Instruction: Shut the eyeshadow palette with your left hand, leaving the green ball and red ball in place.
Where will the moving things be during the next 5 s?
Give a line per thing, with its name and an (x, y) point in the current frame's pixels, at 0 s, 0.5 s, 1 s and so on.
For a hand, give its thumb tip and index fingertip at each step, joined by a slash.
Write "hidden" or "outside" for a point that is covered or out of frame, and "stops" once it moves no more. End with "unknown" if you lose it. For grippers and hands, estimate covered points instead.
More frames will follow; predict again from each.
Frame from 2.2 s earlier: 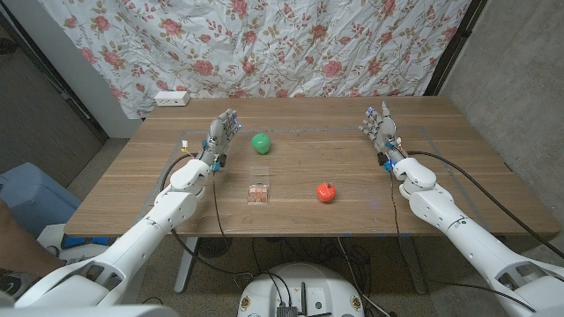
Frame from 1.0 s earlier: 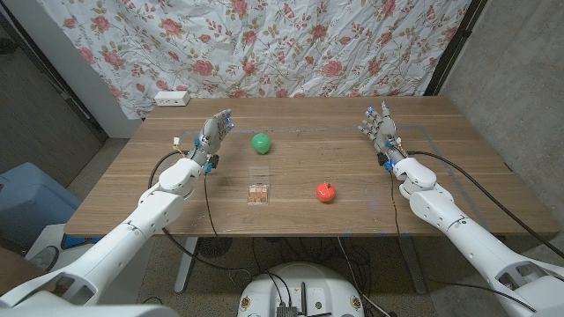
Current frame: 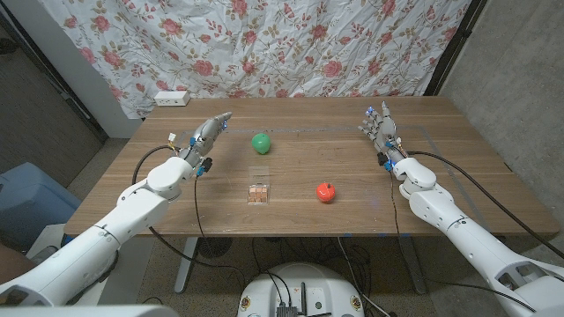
left robot hand: (231, 114)/(226, 120) (235, 115)/(229, 120) (240, 117)/(234, 119) (246, 122)/(238, 122) (252, 127)/(243, 126) (260, 132)/(249, 130) (266, 137)/(253, 134) (269, 140)/(255, 139) (271, 142)/(257, 144) (273, 145)/(259, 150) (276, 150)/(262, 156)

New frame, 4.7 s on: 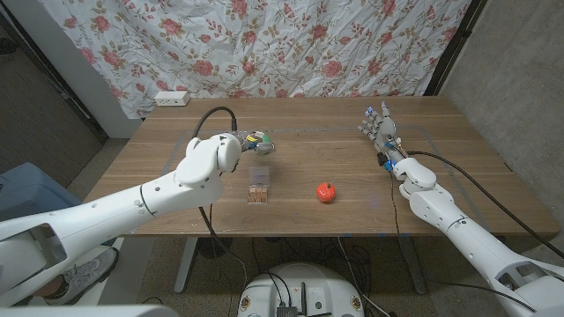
left robot hand: (274, 147)/(260, 152) (278, 152)/(263, 158) (279, 155)/(262, 163) (277, 156)/(260, 165) (277, 155)/(259, 166) (277, 155)/(258, 166) (276, 154)/(258, 166) (276, 152)/(257, 166) (274, 153)/(256, 166) (272, 155)/(256, 169) (272, 157)/(255, 172)

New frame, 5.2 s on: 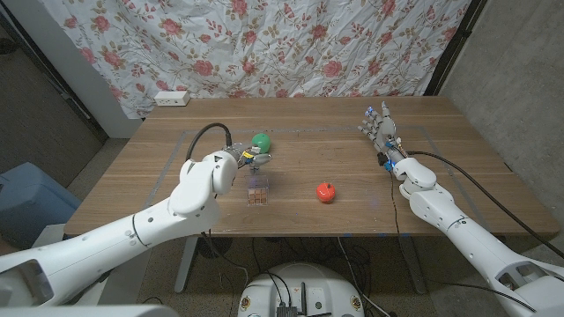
left robot hand: (271, 158)/(255, 173) (270, 160)/(254, 175) (269, 163)/(253, 177) (268, 166)/(253, 179) (267, 169)/(251, 182) (266, 172)/(250, 185) (263, 176)/(250, 186) (261, 181)/(250, 187) (258, 186)/(250, 187) (255, 191)/(251, 185) (254, 190)/(249, 183)

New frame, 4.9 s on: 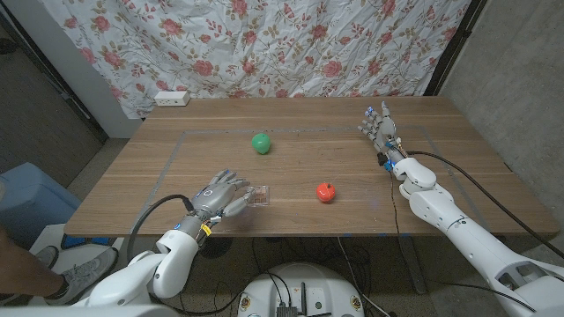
left robot hand: (254, 190)/(249, 183) (253, 193)/(248, 182) (253, 198)/(250, 183) (256, 203)/(255, 186) (258, 208)/(256, 190) (260, 212)/(258, 194) (261, 214)/(259, 196) (261, 215)/(259, 198) (261, 215)/(259, 198) (261, 212)/(258, 196) (260, 208)/(258, 192)

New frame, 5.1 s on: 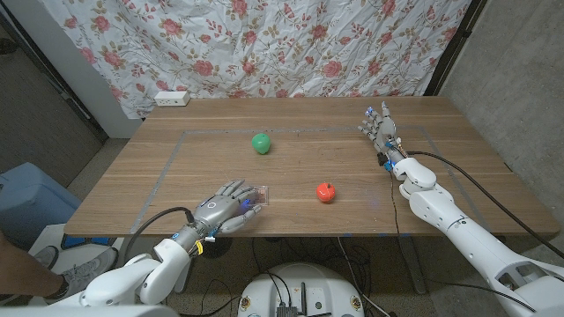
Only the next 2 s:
left robot hand: (260, 207)/(258, 191) (258, 193)/(256, 179) (255, 177)/(253, 166) (250, 158)/(249, 151) (246, 138)/(246, 135)

